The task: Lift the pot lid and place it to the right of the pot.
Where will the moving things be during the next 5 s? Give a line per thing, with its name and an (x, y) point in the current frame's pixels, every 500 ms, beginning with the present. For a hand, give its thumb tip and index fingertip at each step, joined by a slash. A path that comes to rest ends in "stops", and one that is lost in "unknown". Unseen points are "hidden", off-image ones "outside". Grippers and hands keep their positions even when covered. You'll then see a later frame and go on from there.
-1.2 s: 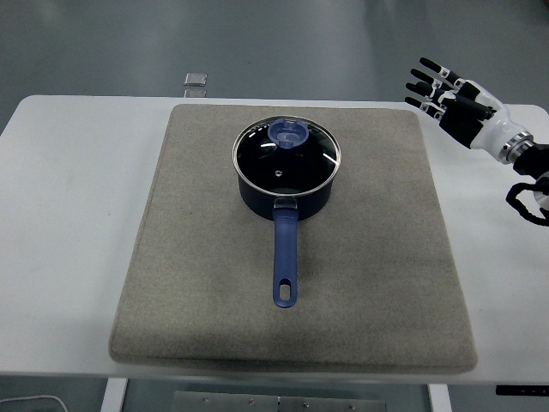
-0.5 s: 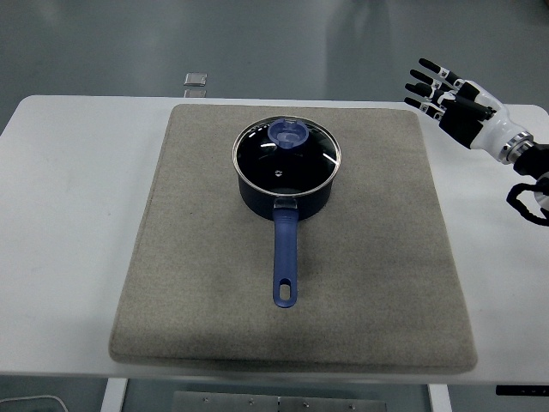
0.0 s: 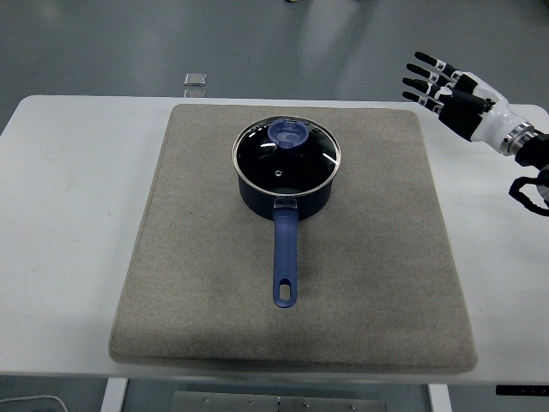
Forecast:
white and black robot hand: (438, 95)/(416, 54) (434, 85)/(411, 42) (416, 89)/(396, 45) (373, 118)/(361, 66) (345, 129)/(321, 76) (320, 140)/(282, 91) (309, 149)/(263, 108) (311, 145)/(264, 105) (309, 147)/(260, 110) (308, 153)/(261, 120) (307, 151)/(266, 126)

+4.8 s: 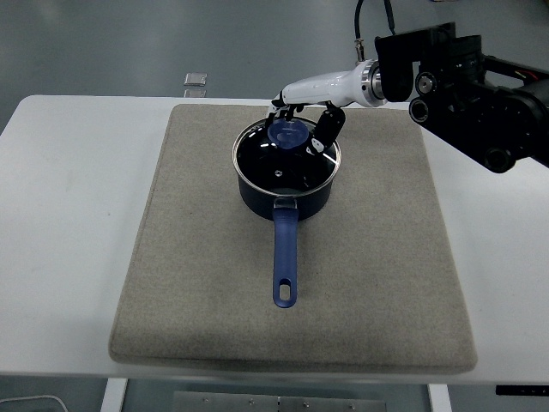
glass pot lid with blue knob: (287, 155) (287, 155) (287, 155) (288, 155) (288, 154) (290, 147) (311, 129) (366, 111) (404, 133) (399, 160) (392, 168)
white and black robot hand: (309, 153)/(267, 125) (305, 149)/(264, 128) (305, 150)/(265, 128) (306, 149)/(265, 128) (306, 147)/(266, 127) (308, 140)/(268, 119) (325, 122)/(290, 98) (377, 106)/(347, 79) (410, 128)/(386, 102) (404, 158)/(382, 131) (399, 167)/(375, 131)

